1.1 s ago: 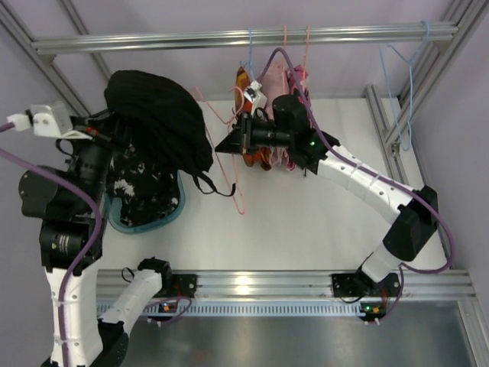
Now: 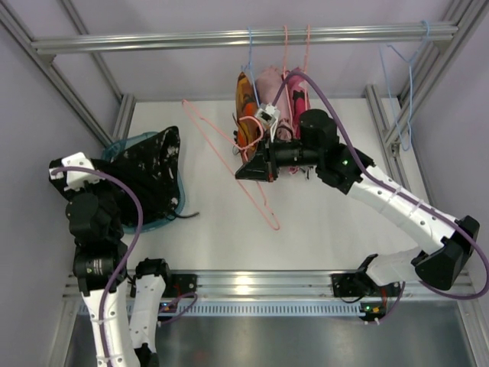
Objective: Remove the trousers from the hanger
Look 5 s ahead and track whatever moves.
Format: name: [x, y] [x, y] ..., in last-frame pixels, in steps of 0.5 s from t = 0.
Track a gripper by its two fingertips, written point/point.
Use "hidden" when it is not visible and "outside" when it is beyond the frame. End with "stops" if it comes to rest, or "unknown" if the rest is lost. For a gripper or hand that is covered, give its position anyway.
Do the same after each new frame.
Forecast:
black trousers: [117, 189] [128, 188] [138, 185] stops
pink wire hanger: [238, 157] [239, 148] [263, 136] [322, 144] [328, 172] [288, 191] [243, 193] [232, 193] [230, 191] [231, 188] [241, 183]
robot's left gripper: [96, 171]/[97, 171] [120, 177]/[121, 177] [143, 172]/[151, 172] [144, 156]/[172, 159] [167, 136]/[191, 167] [178, 142]/[195, 181] [193, 164]/[201, 197] [191, 176]/[199, 194] [194, 188]/[194, 189] [194, 189]/[195, 190] [194, 182]/[199, 192]
robot's right gripper: [235, 176]/[235, 176] [239, 173]/[239, 173] [263, 167]/[263, 167] [330, 162]/[330, 162] [325, 203]/[325, 203] [297, 212]/[297, 212] [249, 207]/[249, 207] [234, 220]/[234, 220] [235, 209]/[236, 197] [266, 198]/[268, 189] [274, 195]/[274, 195]

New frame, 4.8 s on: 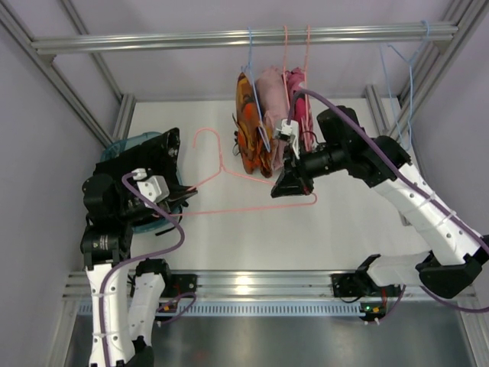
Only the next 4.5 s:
pink wire hanger: [232, 186] [267, 174] [306, 161] [353, 142] [396, 120] [398, 86] [399, 76] [397, 84] [396, 82] [393, 83]
robot's left gripper: [196, 189]/[197, 190] [187, 159]/[199, 183] [166, 112]/[185, 133] [165, 112]/[184, 127] [162, 118]/[184, 132] [161, 125]/[185, 139] [167, 127]/[189, 134] [165, 144]/[188, 149] [155, 164]/[180, 169] [152, 179]/[179, 186]
robot's right gripper: [271, 194]/[271, 194] [295, 193]/[295, 193] [338, 194]/[338, 194] [386, 195]/[386, 195] [400, 156]/[400, 156] [402, 119]/[402, 119] [401, 106]/[401, 106] [402, 118]/[402, 118] [384, 145]/[419, 143] [354, 195]/[383, 181]

